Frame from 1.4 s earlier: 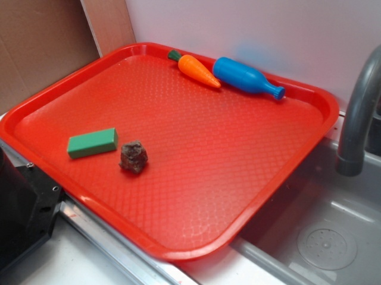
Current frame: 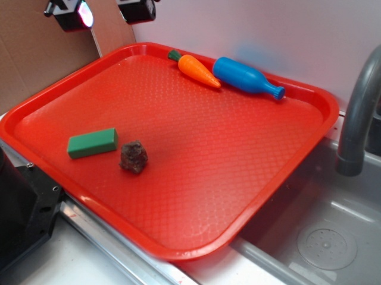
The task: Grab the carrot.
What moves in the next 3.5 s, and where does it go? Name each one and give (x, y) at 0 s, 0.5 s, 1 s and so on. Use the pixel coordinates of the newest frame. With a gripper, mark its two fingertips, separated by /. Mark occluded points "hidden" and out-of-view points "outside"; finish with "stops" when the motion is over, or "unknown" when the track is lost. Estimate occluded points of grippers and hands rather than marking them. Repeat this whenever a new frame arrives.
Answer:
orange toy carrot: (195, 69) (194, 69) (192, 69) (191, 70) (185, 73) (172, 80) (156, 64) (126, 20)
blue plastic bottle: (245, 78) (246, 78) (247, 78) (249, 79) (250, 81) (251, 84) (256, 81) (256, 81)
robot's right gripper: (99, 28)/(148, 20) (116, 52)/(163, 47) (151, 55)/(193, 52) (181, 61)/(218, 62) (177, 77)/(215, 78) (170, 96)/(200, 95) (165, 93)/(189, 93) (125, 44)/(154, 44)

